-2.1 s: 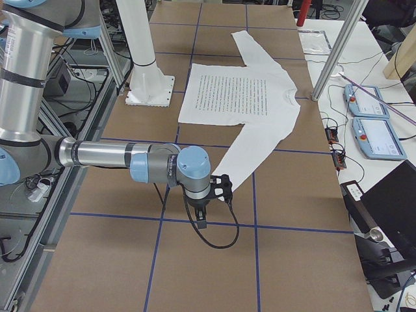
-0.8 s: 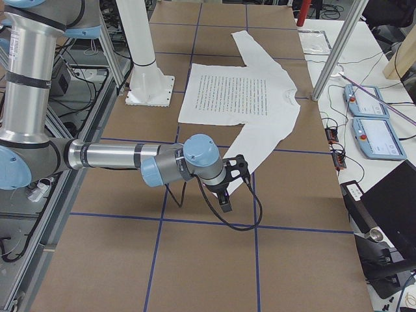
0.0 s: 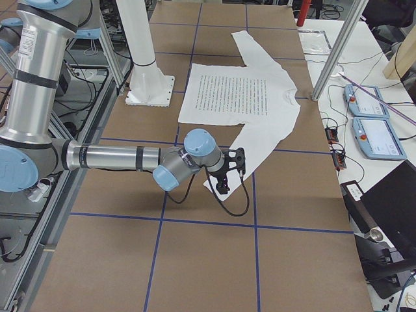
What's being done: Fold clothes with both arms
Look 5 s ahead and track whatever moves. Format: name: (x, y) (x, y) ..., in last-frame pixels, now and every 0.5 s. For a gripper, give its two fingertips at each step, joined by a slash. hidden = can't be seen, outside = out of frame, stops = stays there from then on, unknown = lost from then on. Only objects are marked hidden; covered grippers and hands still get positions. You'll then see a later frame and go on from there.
white long-sleeved shirt with printed text: (246, 104) (246, 104) (246, 104) (246, 104) (246, 104) (246, 104) (246, 103) (245, 100) (244, 98) stops
robot's right gripper: (227, 168)/(228, 189) (227, 178)/(226, 196) (223, 187)/(223, 201) (222, 189)/(222, 202) (222, 190)/(222, 201) (223, 194)/(223, 195) (227, 179)/(227, 179) (245, 135)/(245, 135) (261, 93)/(261, 93) (270, 69)/(270, 69) (266, 71)/(266, 71)

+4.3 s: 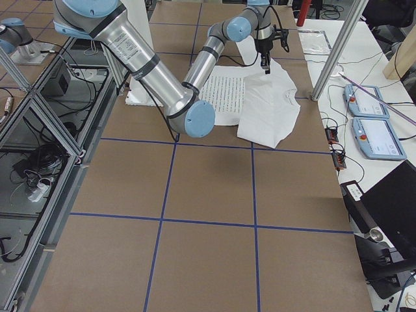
robot's left gripper: outside outside outside outside outside outside outside/(239, 1) (242, 14)/(236, 19) (236, 28)/(229, 33) (234, 32)/(227, 37) (233, 35)/(229, 38)
robot's right gripper: (268, 75)/(268, 75) (269, 72)/(269, 72) (263, 63)/(263, 63) (262, 56)/(261, 58) (263, 47)/(261, 56) (269, 54)/(268, 64) (269, 78)/(272, 91) (253, 113)/(260, 128) (246, 129)/(253, 145) stops

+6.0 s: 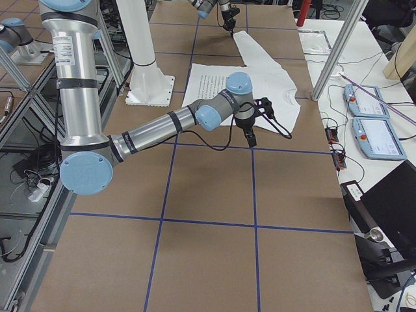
robot's left gripper: (232, 37)/(232, 37) (240, 33)/(240, 34) (256, 34)/(256, 34) (265, 47)/(265, 47) (257, 69)/(257, 69) (245, 82)/(244, 82) (236, 89)/(236, 89) (233, 91)/(230, 92) (241, 77)/(235, 80) (251, 50)/(243, 56) (257, 33)/(247, 38)
robot's right gripper: (245, 130)/(252, 146) (245, 130)/(252, 146) (245, 130)/(252, 147) (245, 131)/(251, 147) (245, 131)/(251, 148) (245, 132)/(251, 148) (245, 132)/(251, 148) (247, 128)/(253, 144) (250, 110)/(254, 125) (246, 93)/(248, 105) (247, 88)/(247, 97)

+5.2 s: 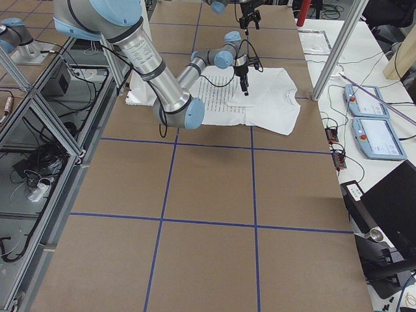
robot's left gripper: (257, 31)/(247, 37) (257, 31)/(247, 36) (257, 31)/(247, 36) (257, 31)/(247, 36) (257, 32)/(247, 37) (256, 32)/(247, 37) (256, 32)/(247, 37) (256, 32)/(247, 37) (249, 28)/(242, 33) (231, 36)/(226, 40) (210, 53)/(208, 57)
robot's right gripper: (247, 87)/(247, 96) (245, 92)/(245, 97) (239, 95)/(241, 100) (238, 100)/(240, 103) (238, 100)/(239, 100) (238, 105)/(238, 105) (239, 111)/(240, 113) (241, 106)/(245, 112) (233, 95)/(234, 105) (218, 95)/(217, 108) (199, 103)/(196, 116)

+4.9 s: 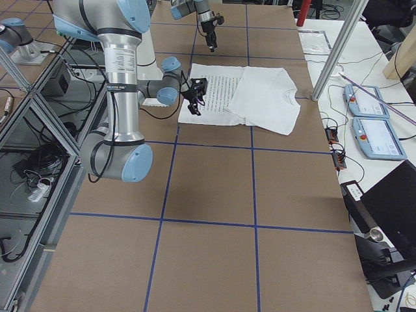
robot's left gripper: (216, 49)/(213, 53) (199, 61)/(197, 65) (198, 63)/(196, 68) (197, 65)/(196, 69) (196, 66)/(194, 70) (195, 66)/(194, 70) (194, 69)/(194, 69) (194, 67)/(194, 67) stops
robot's right gripper: (202, 102)/(200, 115) (195, 103)/(193, 117) (195, 104)/(192, 117) (195, 104)/(192, 117) (194, 104)/(192, 117) (194, 104)/(192, 117) (193, 105)/(191, 118) (189, 108)/(186, 121) (184, 112)/(180, 123) (184, 114)/(180, 123) (184, 115)/(180, 124)

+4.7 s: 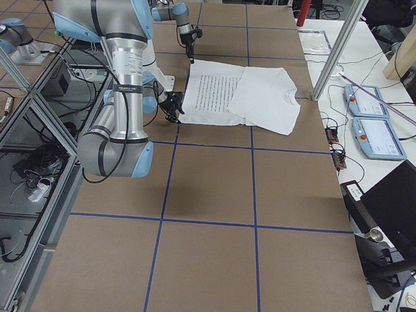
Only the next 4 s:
white long-sleeved shirt with printed text: (239, 97) (239, 97) (239, 96) (234, 92) (232, 90) (235, 91) (239, 92) (243, 93) (243, 95)
robot's left gripper: (193, 65)/(193, 65) (193, 65)/(193, 65) (193, 64)/(193, 64) (190, 56)/(190, 56) (184, 34)/(184, 34) (199, 33)/(199, 33) (226, 35)/(226, 35) (246, 44)/(246, 45) (254, 61)/(254, 61)
robot's right gripper: (184, 115)/(180, 123) (184, 116)/(181, 123) (183, 118)/(183, 119) (183, 106)/(183, 106) (181, 87)/(181, 87) (199, 80)/(199, 80) (226, 82)/(226, 82) (251, 90)/(251, 90) (262, 100)/(262, 101)

